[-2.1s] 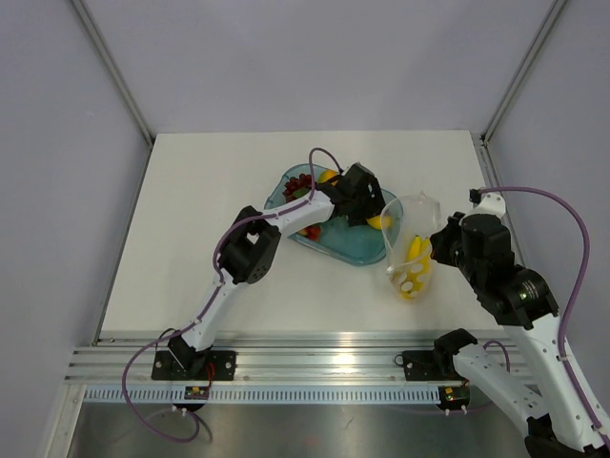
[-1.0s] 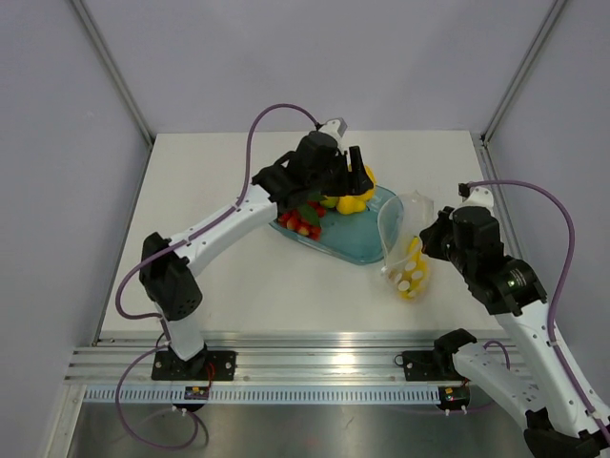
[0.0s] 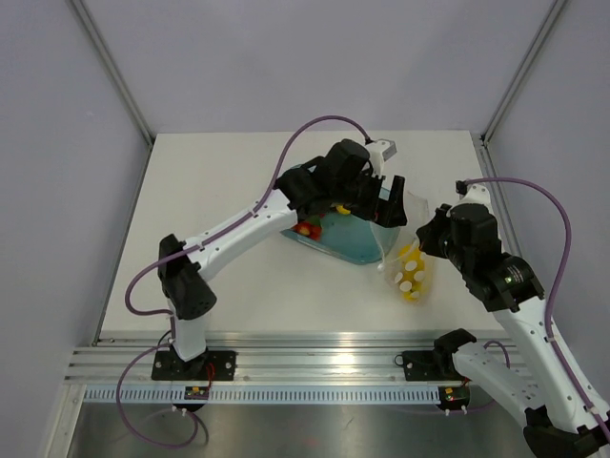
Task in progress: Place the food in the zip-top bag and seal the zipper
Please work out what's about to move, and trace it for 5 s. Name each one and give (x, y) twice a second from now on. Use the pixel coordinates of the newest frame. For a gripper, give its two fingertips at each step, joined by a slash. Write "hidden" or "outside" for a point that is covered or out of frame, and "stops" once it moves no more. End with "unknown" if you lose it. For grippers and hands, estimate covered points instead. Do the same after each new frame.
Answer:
yellow lemon: (407, 260) (405, 265) (405, 265) (405, 265) (403, 266) (401, 268) stops
orange-green mango: hidden (328, 193) (328, 193) (328, 192) (337, 198) (359, 216) (380, 234) (404, 237) stops
robot's left gripper: (375, 208)/(404, 219) (329, 187)/(357, 183) (317, 188)/(348, 184) (313, 187)/(342, 188) (316, 188)/(337, 190) (323, 160)/(347, 163) (370, 197)/(392, 203) (374, 207)/(400, 215) (328, 172)/(352, 171) (335, 195)/(361, 195) (336, 199)/(358, 199)

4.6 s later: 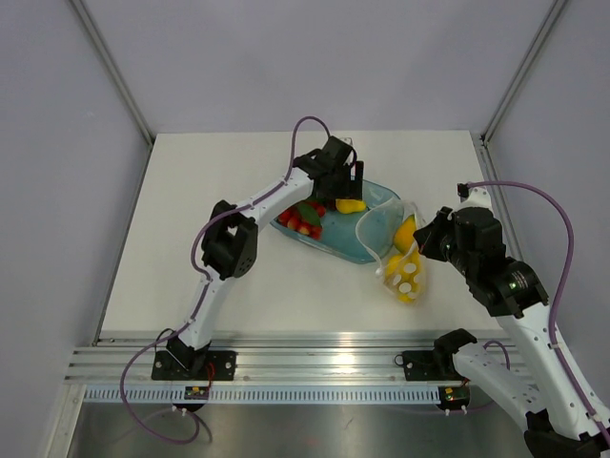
yellow pear: (350, 200) (346, 199) (342, 197) (342, 178) (361, 194) (378, 214) (385, 234) (391, 256) stops
robot's left gripper: (335, 197)/(360, 198) (337, 200)/(359, 201) (337, 203)/(352, 204) (325, 172)/(341, 173) (346, 187)/(363, 192) (357, 208)/(373, 214) (365, 223)/(396, 235) (342, 189)/(363, 196) (271, 193)/(292, 192) (278, 197)/(294, 195) (290, 198)/(297, 197)

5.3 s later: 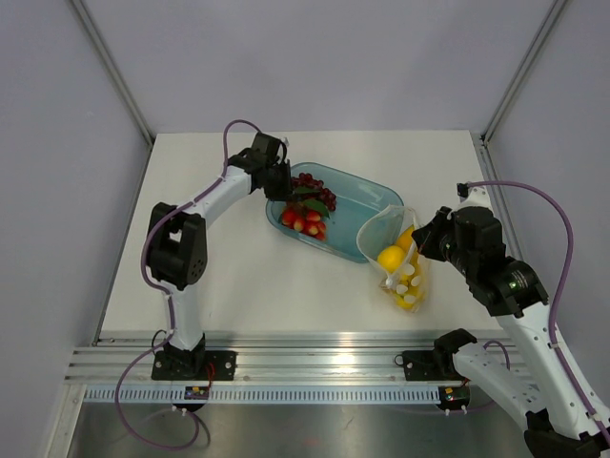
clear zip-top bag with white dots: (395, 255) (395, 255) (395, 255) (394, 257) (401, 268) (401, 272) (395, 273) (400, 267) (400, 265) (401, 266) (405, 264)
yellow bananas: (408, 281) (408, 281) (408, 282) (407, 283) (418, 289) (414, 293) (406, 294) (413, 288) (415, 287) (414, 289) (424, 281)
yellow lemon: (397, 275) (397, 275) (397, 275) (397, 277) (406, 284) (402, 288) (394, 288) (402, 283) (403, 283) (403, 284) (413, 280)
orange-green mango: (409, 242) (409, 242) (409, 243) (408, 247) (417, 261) (414, 267) (404, 264) (405, 257) (406, 257) (406, 258) (415, 257)
yellow pear: (392, 258) (392, 258) (391, 258) (389, 260) (387, 268) (382, 273) (376, 271) (382, 274) (383, 274) (383, 276) (389, 273)
red lychee bunch with leaves: (305, 216) (314, 200) (345, 198) (381, 233) (387, 249) (383, 253) (375, 245) (371, 254) (373, 255) (371, 260) (380, 259)
dark red grape bunch: (313, 191) (312, 195) (306, 203) (306, 203) hidden hidden hidden hidden (309, 201) (312, 201) hidden
robot's left gripper: (295, 199)/(295, 199) (301, 177)/(301, 177) (330, 170)/(330, 170) (371, 205)/(371, 205) (387, 222)/(387, 222) (389, 228)/(390, 228) (369, 222)/(369, 222) (359, 236)/(359, 236) (361, 236)/(361, 236) (359, 244)/(359, 244) (376, 236)/(376, 236)
robot's right gripper: (415, 233)/(415, 233) (414, 233)/(414, 233) (412, 233)/(412, 233) (410, 233)/(410, 233) (400, 231)/(400, 231) (398, 233)/(398, 233) (403, 231)/(403, 231) (404, 227)/(404, 227) (403, 227)/(403, 227) (401, 226)/(401, 226) (395, 226)/(395, 226)

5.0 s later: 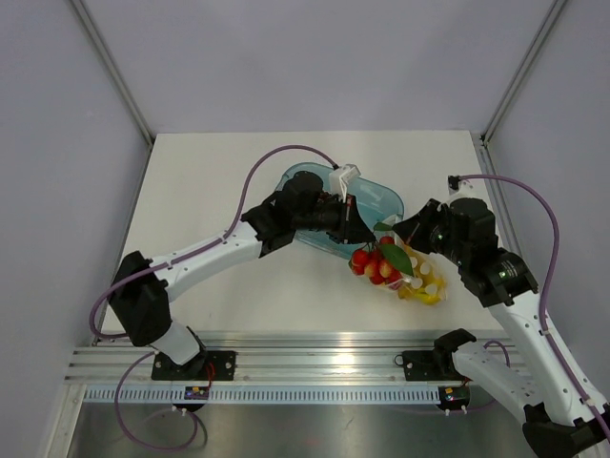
clear zip-top bag with white dots: (405, 264) (405, 259) (407, 254) (390, 249) (390, 251) (396, 266) (383, 263) (383, 260) (384, 259) (386, 258) (397, 251)
yellow bananas: (424, 281) (430, 273) (436, 265) (410, 272) (407, 276) (415, 290) (394, 292) (392, 291) (394, 290) (394, 289) (380, 277)
yellow lemon: (413, 281) (417, 273) (423, 268) (397, 266) (395, 271) (399, 283) (381, 281) (380, 279) (383, 280) (384, 279) (377, 266)
orange-green mango: (415, 257) (421, 254) (423, 250) (406, 249) (409, 252) (419, 268) (405, 271) (402, 270) (404, 269) (404, 266) (391, 246)
yellow pear: (389, 273) (392, 267) (397, 263) (381, 253) (384, 259) (392, 271) (377, 270) (376, 269) (379, 270) (381, 268) (379, 256)
red lychee bunch with leaves: (379, 260) (385, 251) (390, 255) (369, 232) (373, 236) (384, 251) (378, 245) (379, 243) (379, 243) (382, 243) (403, 245)
robot's left gripper: (374, 238)/(375, 238) (388, 222)/(388, 222) (390, 223)/(390, 223) (366, 200)/(367, 200) (365, 204)/(365, 204) (379, 225)/(379, 225) (378, 220)/(390, 219) (349, 214)/(363, 222) (327, 230)/(346, 231) (355, 236)/(355, 236) (395, 231)/(395, 231)
robot's right gripper: (395, 226)/(395, 226) (394, 225)/(394, 225) (389, 224)/(389, 224) (387, 216)/(387, 216) (381, 210)/(381, 210) (381, 213)/(381, 213) (387, 216)/(387, 216) (390, 215)/(390, 215) (391, 216)/(391, 216) (397, 220)/(397, 220) (426, 235)/(426, 235)

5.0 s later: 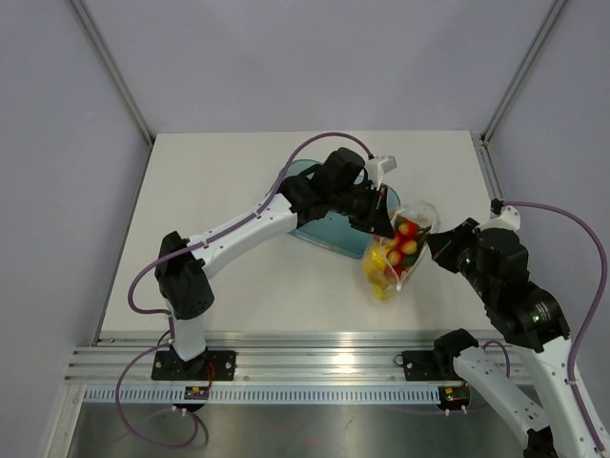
clear zip-top bag with white dots: (398, 250) (402, 260) (406, 250) (408, 255) (413, 267) (409, 264) (404, 266) (398, 269) (394, 264) (392, 257) (392, 253)
teal plastic tray: (332, 209) (331, 209) (331, 208) (329, 207) (329, 207) (329, 207) (334, 192) (340, 176) stops
yellow bananas: (379, 276) (386, 289) (383, 272) (401, 285) (411, 299) (412, 297) (408, 298) (405, 300) (399, 295) (395, 288) (395, 286)
yellow lemon: (376, 265) (382, 278) (381, 264) (392, 273) (401, 289) (401, 288) (398, 289) (395, 291) (389, 285) (385, 279) (385, 277)
orange-green mango: (390, 244) hidden hidden hidden (427, 281) (424, 279) (420, 279) (416, 280) (411, 275) (409, 268) (409, 266)
yellow pear: (378, 255) (386, 262) (387, 254) (395, 258) (398, 272) (397, 270) (391, 273) (386, 275) (382, 273) hidden hidden
red lychee bunch with leaves: (405, 245) (406, 254) (411, 250) (410, 248) (411, 255) (407, 253) (401, 255) (394, 256) (389, 251) (388, 244) (389, 241)
dark red grape bunch: hidden hidden hidden hidden (302, 198) hidden hidden (315, 172) stops
robot's left gripper: (394, 234)/(394, 234) (401, 242)/(401, 242) (409, 237)/(409, 237) (402, 225)/(408, 228) (345, 198)/(367, 208) (308, 255)/(325, 263) (326, 225)/(343, 231) (320, 202)/(342, 209) (333, 241)/(356, 248) (350, 264)/(367, 272) (370, 264)/(383, 273)
robot's right gripper: (429, 236)/(429, 236) (431, 246)/(431, 246) (432, 245)/(432, 245) (428, 240)/(428, 240) (428, 240)/(428, 240) (429, 240)/(429, 240) (428, 241)/(428, 241) (414, 241)/(414, 241) (402, 230)/(402, 230) (402, 224)/(402, 224) (403, 223)/(403, 223)

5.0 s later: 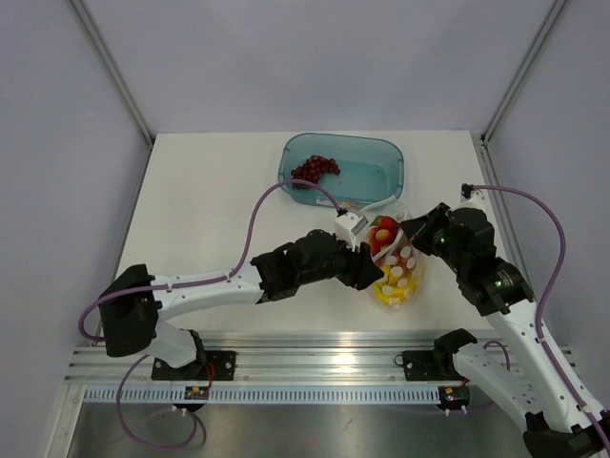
clear zip-top bag with white dots: (392, 253) (392, 251) (394, 250) (390, 248) (387, 247) (385, 244) (384, 243) (384, 243) (372, 233) (360, 237) (356, 240)
yellow bananas: (395, 286) (393, 283) (394, 281) (392, 281) (390, 279) (386, 275) (385, 274) (382, 273) (354, 263) (334, 262) (332, 264)
yellow lemon: (385, 277) (384, 273) (384, 270) (383, 270) (380, 268) (377, 264) (376, 263) (373, 261) (349, 249) (335, 246) (333, 249)
orange-green mango: (409, 266) (408, 263) (412, 263) (408, 261) (406, 261) (402, 257) (402, 256) (403, 257) hidden hidden hidden
red lychee bunch with leaves: (389, 240) (389, 238) (391, 236) (389, 236) (385, 235) (383, 231) (382, 230) (383, 230) (378, 221) (370, 227) (366, 229)
robot's left gripper: (370, 263)/(383, 272) (368, 263)/(376, 268) (365, 255)/(365, 255) (345, 249)/(369, 258) (345, 255)/(368, 264) (347, 253)/(368, 259) (362, 246)/(374, 250) (364, 242)/(365, 242) (356, 219)/(357, 219) (350, 230)/(350, 231) (339, 230)/(339, 231)
robot's right gripper: (403, 223)/(403, 223) (405, 221)/(405, 221) (407, 219)/(407, 219) (407, 219)/(407, 219) (397, 214)/(397, 214) (394, 209)/(394, 209) (393, 209)/(393, 209) (393, 210)/(397, 214) (408, 200)/(433, 206) (379, 212)/(397, 202) (364, 216)/(378, 195)

